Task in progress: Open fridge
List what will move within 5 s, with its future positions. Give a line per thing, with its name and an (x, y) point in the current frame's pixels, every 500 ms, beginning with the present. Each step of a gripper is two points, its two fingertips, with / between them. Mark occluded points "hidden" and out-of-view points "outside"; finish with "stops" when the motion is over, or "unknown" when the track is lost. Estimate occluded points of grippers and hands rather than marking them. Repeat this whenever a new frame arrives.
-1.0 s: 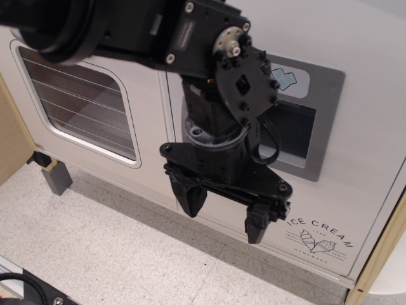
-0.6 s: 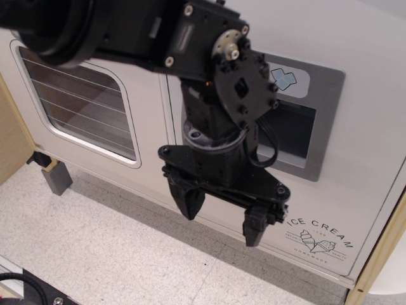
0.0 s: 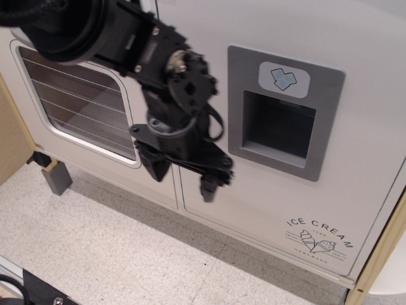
white toy fridge door: (279, 121) (279, 121) (279, 121) (279, 121) (279, 121) (269, 134) (264, 149) (264, 146) (265, 144) (265, 147) (265, 162)
black robot gripper: (159, 182)/(208, 201) (159, 156)/(200, 177) (170, 137)/(211, 155) (175, 134)/(207, 148) (177, 135)/(192, 139) (156, 168)/(174, 176) (115, 202)/(149, 219) (46, 154)/(93, 152) (47, 91)/(102, 79) (82, 83)/(134, 74) (101, 114)/(154, 105)

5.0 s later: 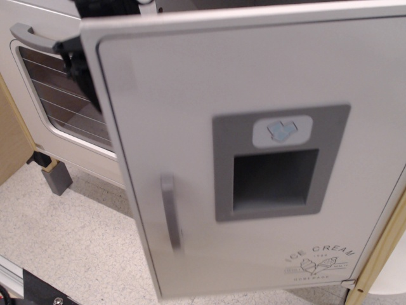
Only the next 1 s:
white toy fridge door: (265, 162) (286, 193) (308, 224)
black robot gripper: (101, 114)/(154, 105) (125, 167)/(183, 165) (148, 220)/(213, 224)

